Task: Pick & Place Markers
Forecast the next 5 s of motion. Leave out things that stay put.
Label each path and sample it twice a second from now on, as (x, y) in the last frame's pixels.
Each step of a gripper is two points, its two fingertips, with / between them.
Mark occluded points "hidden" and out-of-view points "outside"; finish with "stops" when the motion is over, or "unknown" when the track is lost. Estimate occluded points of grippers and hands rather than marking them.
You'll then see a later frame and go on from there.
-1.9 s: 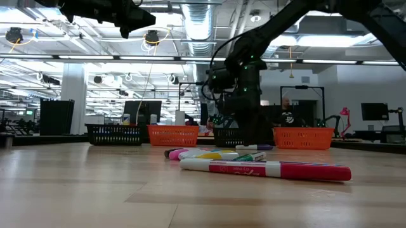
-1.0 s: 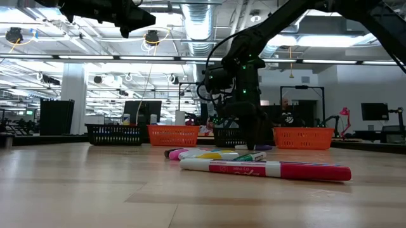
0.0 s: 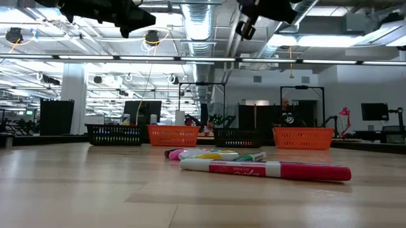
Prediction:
purple-capped marker: (245, 32) (240, 61) (238, 83) (239, 97) (240, 121) hidden hidden hidden hidden hidden hidden
robot's right gripper: outside (220, 42)/(220, 43) (235, 88)/(235, 89) (237, 96)/(236, 96) (236, 124)/(236, 124) (236, 129)/(236, 129) (236, 136)/(236, 136) (235, 136)/(235, 136) (235, 136)/(235, 136) (228, 82)/(228, 84) (234, 6)/(232, 11)

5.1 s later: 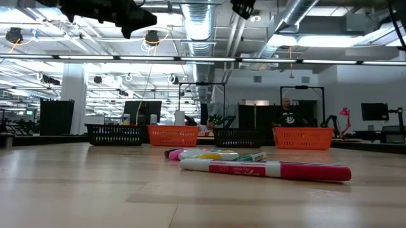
teal-capped marker: (202, 152) (202, 152) (202, 152) (202, 152) (202, 152) (202, 152) (202, 152) (202, 152) (202, 152) (206, 152) (215, 152)
yellow-capped marker: (213, 153) (213, 153) (213, 153) (213, 153) (213, 153) (213, 153) (213, 153) (213, 153) (213, 153) (218, 153) (223, 153)
pink marker: (188, 154) (188, 154) (188, 154) (188, 154) (188, 154) (188, 154) (188, 154) (188, 154) (186, 154) (174, 153) (174, 153)
robot's left gripper: (157, 22)/(157, 19) (159, 18)/(159, 15) (163, 14)/(163, 10) (168, 24)/(169, 20) (172, 37)/(173, 34) (154, 29)/(154, 25) (150, 20)/(149, 15) (150, 20)/(149, 15) (150, 21)/(149, 16) (151, 28)/(150, 23) (151, 28)/(150, 23)
robot's right gripper: outside/(233, 2) outside outside/(266, 2) (268, 41)/(266, 47) (263, 63)/(256, 68) (232, 95)/(226, 99) (232, 126)/(225, 129) (216, 125)/(204, 126) (227, 150)/(213, 150) (227, 155)/(217, 154) (241, 158)/(231, 157)

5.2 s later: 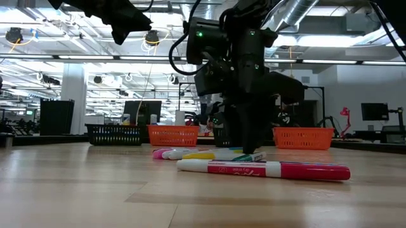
teal-capped marker: (219, 151) (221, 151) (221, 151) (221, 151) (221, 151) (220, 151) (216, 152) (226, 134) (237, 108) (244, 17) hidden
yellow-capped marker: (226, 153) (227, 153) (227, 153) (227, 153) (227, 153) (237, 153) stops
green marker: (249, 158) (249, 158) (249, 158) (249, 158) (249, 158) (250, 158) (260, 158) (257, 158) (252, 158) (253, 158) (258, 158)
pink marker: (174, 153) (174, 153) (174, 153) (174, 153) (174, 153) (174, 153) (173, 153) (167, 153) (161, 152) stops
robot's right gripper: (246, 157)/(235, 157) (255, 156)/(245, 156) (242, 137)/(235, 139) (221, 132)/(212, 133) (223, 141)/(214, 141) (225, 149)/(216, 148) (227, 161)/(220, 160) (239, 159)/(237, 159) (247, 113)/(246, 113) outside outside

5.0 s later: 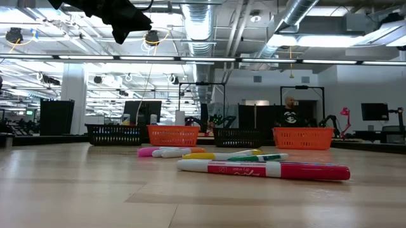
teal-capped marker: hidden (231, 49) (230, 93) (233, 111) (236, 118) (232, 126) (235, 126) (237, 126) (240, 127) hidden hidden
robot's left gripper: (151, 28)/(150, 23) (151, 27)/(150, 22) (152, 25)/(152, 20) (153, 27)/(153, 23) (154, 26)/(154, 21) (155, 25)/(154, 20) (157, 28)/(157, 23) (159, 33)/(159, 29) (160, 31)/(160, 27) stops
robot's right gripper: outside (227, 17)/(227, 19) (235, 94)/(235, 94) (250, 122)/(249, 121) (239, 120)/(239, 120) (241, 129)/(241, 129) (241, 128)/(241, 128) (245, 129)/(244, 129) (245, 128)/(244, 129) (241, 111)/(240, 113) (235, 18)/(231, 26)

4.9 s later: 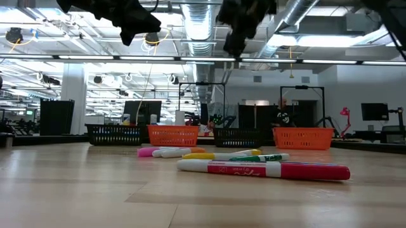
yellow-capped marker: (240, 153) (240, 153) (240, 153) (240, 153) (240, 153) (240, 153) (247, 153) (246, 132) (226, 69) hidden hidden
robot's left gripper: (160, 29)/(160, 25) (160, 29)/(159, 24) (159, 25)/(158, 20) (136, 25)/(134, 19) (123, 30)/(121, 24) (123, 30)/(121, 24) (124, 34)/(122, 28) stops
robot's right gripper: (229, 45)/(227, 51) (251, 2)/(245, 12) (248, 53)/(240, 58) (246, 96)/(237, 98) (245, 129)/(236, 130) (252, 154)/(241, 154) (249, 166)/(239, 165) (242, 146)/(240, 146) (223, 73)/(222, 75) outside outside

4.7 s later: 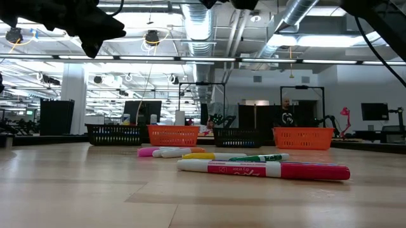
yellow-capped marker: hidden (228, 58) (232, 69) (234, 102) hidden hidden hidden hidden hidden hidden hidden
robot's left gripper: (125, 33)/(124, 27) (125, 33)/(124, 28) (127, 34)/(125, 28) (129, 35)/(129, 30) (134, 46)/(133, 41) (134, 47)/(134, 42) (134, 45)/(134, 41) (135, 44)/(135, 40) (135, 43)/(135, 38) (135, 43)/(135, 38) (137, 38)/(136, 33)
robot's right gripper: outside (223, 48)/(222, 50) (229, 71)/(229, 71) (230, 102)/(230, 102) (230, 131)/(230, 131) (232, 138)/(232, 139) (232, 140)/(232, 140) (232, 139)/(231, 140) (226, 100)/(226, 102) (234, 25)/(232, 29) (259, 2)/(259, 2)

